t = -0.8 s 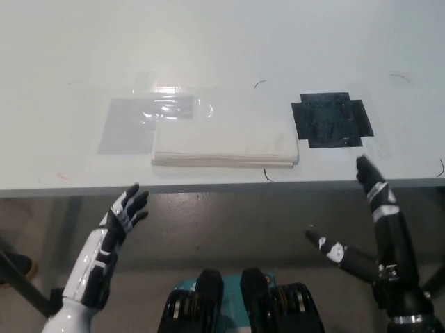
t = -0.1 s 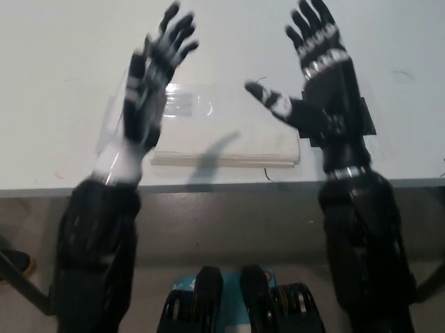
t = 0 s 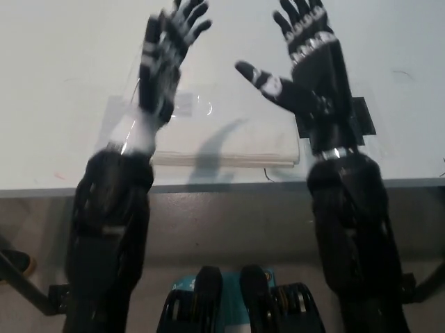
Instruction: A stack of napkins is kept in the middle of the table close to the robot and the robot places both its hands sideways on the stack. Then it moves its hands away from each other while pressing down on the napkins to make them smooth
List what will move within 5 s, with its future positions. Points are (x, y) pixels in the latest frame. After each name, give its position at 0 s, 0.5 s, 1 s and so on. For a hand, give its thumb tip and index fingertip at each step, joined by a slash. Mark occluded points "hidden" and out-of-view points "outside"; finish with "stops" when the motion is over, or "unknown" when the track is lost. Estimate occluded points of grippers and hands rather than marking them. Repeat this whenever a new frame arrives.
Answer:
left robot hand: (154, 18)/(181, 0) (179, 13)/(202, 10) (201, 16)/(220, 27) (207, 50)/(219, 63) (209, 68)/(218, 79) (181, 74)/(192, 82) (125, 75)/(140, 83) (105, 84)/(124, 87) (96, 138)/(115, 126) (92, 238)/(122, 193) (111, 277)/(139, 231)
right robot hand: (237, 65)/(308, 0) (229, 69)/(274, 8) (221, 78)/(247, 24) (219, 105)/(243, 63) (222, 117)/(248, 80) (229, 106)/(266, 82) (273, 103)/(311, 80) (300, 108)/(340, 79) (333, 144)/(383, 104) (329, 226)/(389, 162) (297, 271)/(346, 195)

